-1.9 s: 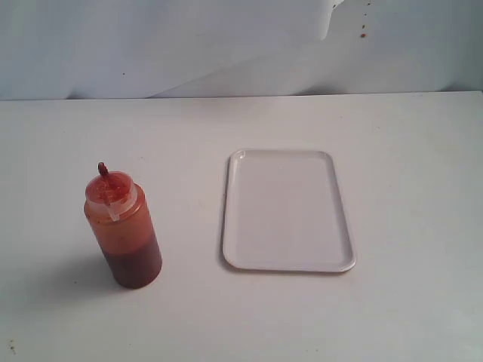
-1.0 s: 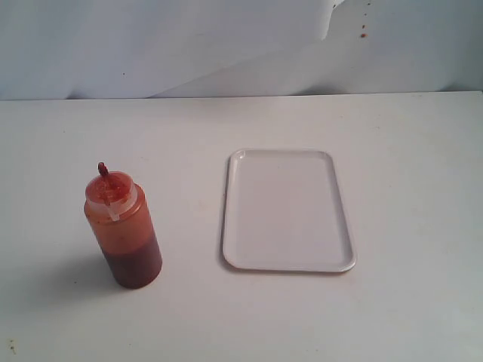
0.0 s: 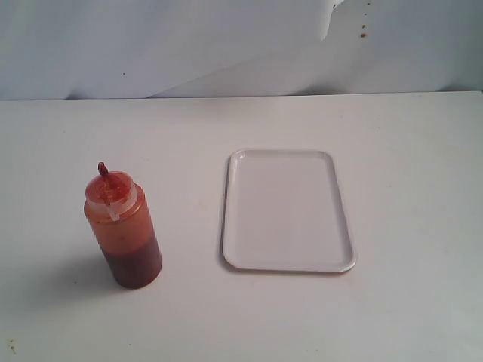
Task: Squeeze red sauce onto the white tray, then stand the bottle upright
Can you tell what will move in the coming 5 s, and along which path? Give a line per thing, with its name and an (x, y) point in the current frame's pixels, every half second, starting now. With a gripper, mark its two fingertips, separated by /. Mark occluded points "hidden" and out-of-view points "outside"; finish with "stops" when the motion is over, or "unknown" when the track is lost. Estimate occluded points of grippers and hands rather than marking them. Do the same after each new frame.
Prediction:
robot's left gripper: outside outside outside outside outside outside outside (70, 251)/(70, 251) (91, 288)/(91, 288) (109, 298)/(129, 321) (112, 277)/(150, 311)

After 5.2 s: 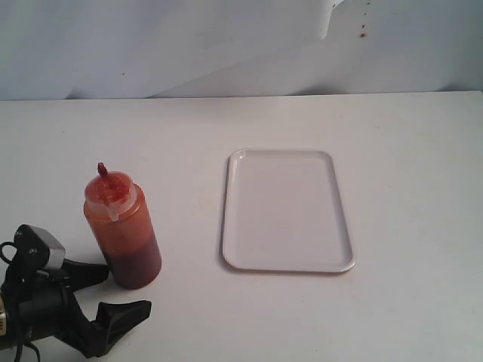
red sauce squeeze bottle: (123, 229) (123, 229) (123, 229) (123, 229) (123, 229) (123, 228) (123, 222) (125, 214) (127, 208) (129, 205) (131, 206)
robot's left gripper: (113, 274)/(152, 308) (111, 268)/(149, 305) (108, 265)/(148, 301) (107, 254)/(148, 287) (109, 240)/(150, 275) (116, 222)/(155, 261) (129, 220)/(164, 258) (140, 218)/(166, 249) (142, 219)/(165, 247) (148, 211)/(169, 243) (149, 211)/(170, 244)

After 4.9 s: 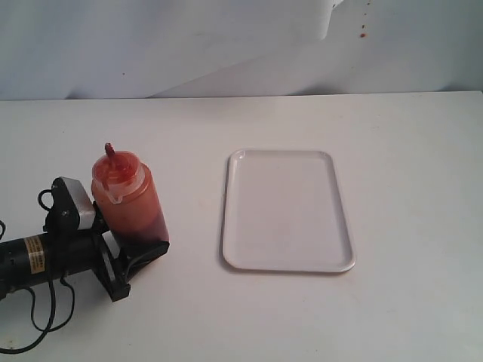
red sauce squeeze bottle: (131, 205) (132, 207) (133, 210) (134, 212) (134, 211) (132, 206) (140, 184) (195, 149) (225, 151) (242, 155) (240, 159)
robot's left gripper: (149, 211)/(170, 244) (150, 213)/(170, 245) (153, 217)/(172, 251) (154, 218)/(173, 253) (154, 218)/(173, 253) (153, 216)/(172, 251) (142, 183)/(165, 219) (206, 139)/(225, 182) (221, 124)/(236, 168) (217, 125)/(225, 169) (217, 123)/(223, 168)
robot's right gripper: outside outside outside outside outside outside outside (413, 100)/(413, 100) (386, 122)/(386, 122) (367, 129)/(384, 115) (340, 131)/(408, 75)

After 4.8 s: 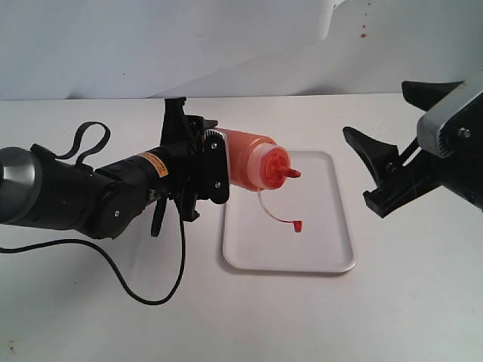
red sauce squeeze bottle: (241, 158) (239, 160) (249, 150) (248, 153) (246, 149) (247, 148) (252, 142) (252, 142) (250, 135) (248, 130) (246, 126)
robot's left gripper: (217, 124)/(223, 169) (215, 121)/(218, 165) (224, 93)/(219, 136) (232, 94)/(219, 132) (227, 88)/(215, 127) (226, 88)/(214, 127) (225, 88)/(213, 127) (227, 91)/(214, 130) (227, 83)/(213, 120) (222, 73)/(210, 109) (221, 71)/(209, 107)
robot's right gripper: (347, 132)/(401, 87) (338, 131)/(406, 74) (327, 133)/(393, 75) (288, 159)/(339, 107) (263, 183)/(300, 128) (267, 171)/(304, 122) (263, 170)/(294, 129) (249, 167)/(275, 113) (237, 169)/(267, 111) (233, 160)/(264, 109) (238, 146)/(265, 105)

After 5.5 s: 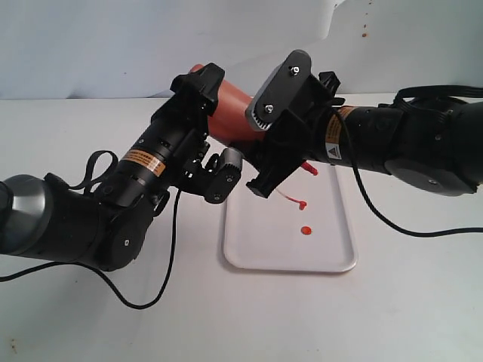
red sauce squeeze bottle: (244, 123) (246, 131) (247, 133) (247, 131) (246, 130) (246, 130) (249, 136) (252, 140) (253, 140) (251, 135) (245, 127)
robot's left gripper: (220, 69)/(208, 105) (224, 77)/(211, 112) (226, 83)/(212, 119) (225, 78)/(212, 114) (224, 78)/(212, 114) (225, 78)/(212, 114) (230, 85)/(215, 120) (232, 87)/(217, 122) (233, 89)/(217, 123) (232, 82)/(218, 117) (218, 76)/(207, 113)
robot's right gripper: (236, 144)/(263, 103) (231, 169)/(266, 123) (224, 161)/(259, 115) (225, 153)/(261, 106) (228, 149)/(257, 110) (229, 148)/(258, 110) (230, 165)/(267, 108) (234, 165)/(267, 113) (242, 165)/(265, 125) (243, 155)/(273, 105) (246, 153)/(280, 99)

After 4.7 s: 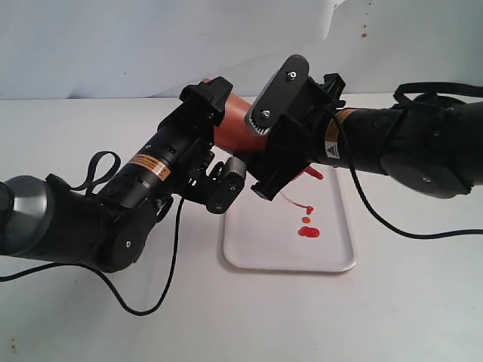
red sauce squeeze bottle: (249, 132) (242, 124) (234, 122) (220, 126) (216, 149) (190, 164) (160, 176) (159, 191) (163, 205) (164, 207) (151, 202)
robot's left gripper: (227, 82)/(214, 117) (217, 76)/(206, 113) (198, 76)/(190, 115) (177, 93)/(187, 135) (174, 127)/(200, 167) (161, 173)/(197, 204) (135, 179)/(162, 209) (155, 195)/(170, 235) (161, 212)/(174, 251) (164, 216)/(176, 253) (165, 214)/(177, 251)
robot's right gripper: (239, 157)/(271, 104) (250, 135)/(292, 83) (301, 82)/(360, 16) (420, 88)/outside (431, 80)/outside (422, 85)/outside (349, 118)/(406, 78) (278, 177)/(322, 144) (229, 199)/(266, 169) (182, 219)/(214, 184) (139, 217)/(173, 180)

